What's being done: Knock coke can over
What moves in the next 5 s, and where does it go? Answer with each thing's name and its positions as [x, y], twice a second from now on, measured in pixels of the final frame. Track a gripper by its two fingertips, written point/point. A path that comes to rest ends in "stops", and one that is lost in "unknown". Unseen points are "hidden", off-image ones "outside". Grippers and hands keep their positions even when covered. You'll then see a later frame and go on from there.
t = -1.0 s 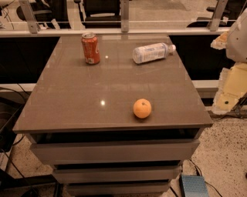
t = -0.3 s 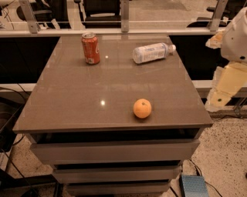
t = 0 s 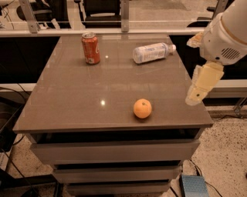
robot gripper: [190, 102]/[188, 44] [163, 91]/[164, 40] [140, 83]/[144, 39] [136, 81]/[141, 38] [125, 76]/[136, 37] [111, 68]/[126, 35] [96, 62]/[113, 33] [85, 61]/[99, 36] [79, 57]/[88, 41] [80, 55]/[87, 41] [83, 54]/[90, 37]

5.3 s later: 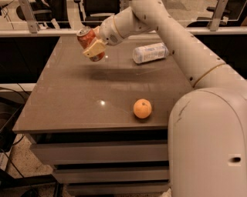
red coke can: [91, 44] [95, 54] [98, 65] [100, 67] [102, 69] stops
robot gripper: [85, 54]/[92, 35] [93, 66]/[93, 44] [100, 76]/[94, 55] [102, 79]/[95, 58] [105, 80]/[96, 60] [107, 82]/[95, 61] [112, 85]/[92, 61] [115, 84]/[90, 56] [119, 82]/[95, 52] [130, 80]/[117, 43] [142, 79]/[140, 37]

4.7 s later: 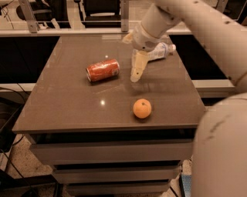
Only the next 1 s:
robot gripper: [134, 80]/[124, 40] [146, 80]/[148, 39] [157, 82]/[169, 43]

